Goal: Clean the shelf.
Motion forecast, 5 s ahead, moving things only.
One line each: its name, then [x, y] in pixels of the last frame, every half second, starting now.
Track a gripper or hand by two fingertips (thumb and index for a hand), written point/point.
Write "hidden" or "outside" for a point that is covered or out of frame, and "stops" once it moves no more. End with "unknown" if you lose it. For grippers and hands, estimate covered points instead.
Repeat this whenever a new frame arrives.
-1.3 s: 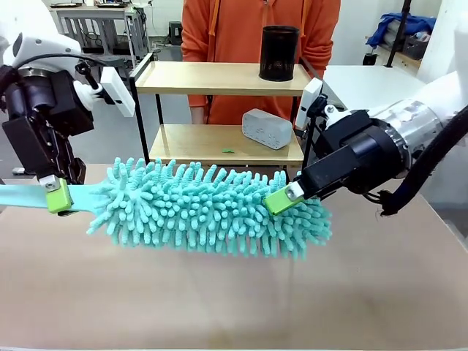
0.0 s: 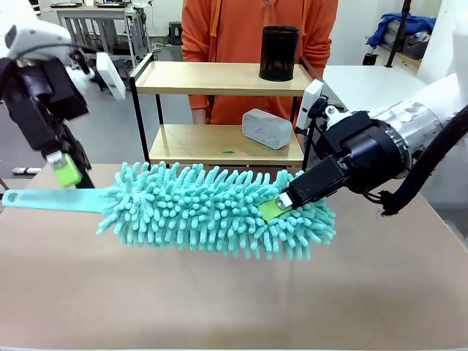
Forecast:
turquoise microfiber duster: [189, 209] [241, 185] [378, 76] [458, 39] [453, 88] [451, 95] [451, 92] [450, 91] [437, 93] [341, 51] [262, 20]
hand on the right: outside outside outside outside outside [357, 112]/[360, 120] [411, 71]/[402, 85] [409, 69]/[401, 83] [396, 70]/[388, 83] outside outside
robot's left gripper: [65, 184]/[87, 195] [2, 107]/[14, 131] outside outside outside outside outside outside outside outside [38, 140]/[51, 181]
robot's right gripper: [256, 220]/[257, 217] [302, 198]/[304, 193] [428, 77]/[438, 67] outside outside outside outside outside outside [414, 167]/[418, 122] [335, 167]/[335, 127]

